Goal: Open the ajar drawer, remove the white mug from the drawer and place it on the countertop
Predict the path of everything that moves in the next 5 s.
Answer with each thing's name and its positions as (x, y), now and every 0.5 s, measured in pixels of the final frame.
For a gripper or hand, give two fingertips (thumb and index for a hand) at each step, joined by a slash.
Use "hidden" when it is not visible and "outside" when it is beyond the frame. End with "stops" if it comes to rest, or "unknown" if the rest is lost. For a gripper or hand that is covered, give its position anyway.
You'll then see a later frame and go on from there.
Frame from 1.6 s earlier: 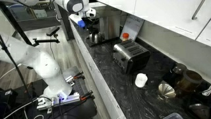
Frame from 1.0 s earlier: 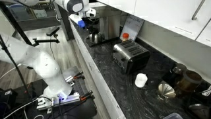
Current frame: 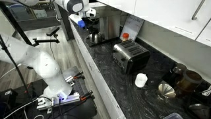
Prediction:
white drawer with metal handle: (110, 100) (110, 100) (111, 100) (111, 100) (113, 98) (123, 87) (131, 79) (134, 76) stops

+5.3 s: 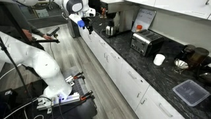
white drawer with metal handle: (134, 76) (134, 76) (133, 76) (133, 76) (131, 78) (130, 79) (132, 78) stops
hand on the left: (32, 37)/(32, 41) outside outside (69, 31)/(68, 33) (69, 32)/(69, 35) (70, 35)/(70, 37) (69, 35)/(69, 37) (70, 34)/(69, 36) (67, 35)/(67, 37) (64, 36)/(63, 38) (64, 35)/(62, 37)
hand on the right: (48, 39)/(52, 40) (77, 44)/(80, 47) (95, 56)/(100, 58) (113, 68)/(119, 70) (117, 76)/(123, 78) (113, 78)/(118, 80) (116, 74)/(122, 78) (115, 71)/(121, 75) (101, 59)/(104, 61) (103, 55)/(106, 56) (114, 59)/(118, 60)

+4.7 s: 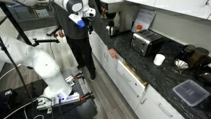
hand on the left: (64, 36)/(62, 38) (64, 35)/(62, 37) (64, 33)/(63, 36) (52, 38)/(50, 40) (35, 42)/(33, 44) outside outside outside outside outside outside
hand on the right: (113, 58)/(117, 59) (115, 60)/(119, 60) (118, 62)/(122, 62) (93, 53)/(96, 54) (60, 48)/(62, 48) (48, 51)/(50, 52) outside outside outside outside outside

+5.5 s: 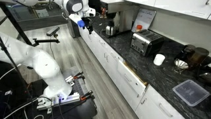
hand on the left: outside (24, 40)/(25, 43) outside outside outside outside outside outside outside outside (16, 35)/(19, 33)

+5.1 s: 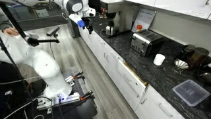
gripper: (91, 34)/(84, 29) (91, 34)/(84, 29) (91, 34)/(84, 29) (91, 34)/(84, 29) (91, 34)/(84, 29) (91, 34)/(84, 29) (91, 34)/(84, 29) (91, 34)/(84, 29) (92, 37)/(86, 32) (96, 43)/(91, 38) (101, 50)/(94, 45)

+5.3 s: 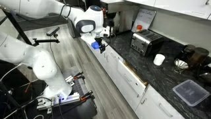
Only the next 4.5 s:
hand on the left: outside outside outside (5, 53)/(9, 54) (3, 38)/(5, 46) outside outside outside outside outside
gripper: (102, 53)/(95, 48) (102, 53)/(95, 48) (108, 54)/(100, 51) (113, 61)/(104, 60) (122, 65)/(113, 67) (126, 65)/(117, 67) (126, 65)/(117, 67) (126, 64)/(117, 66) (125, 64)/(117, 67) (126, 66)/(117, 69)

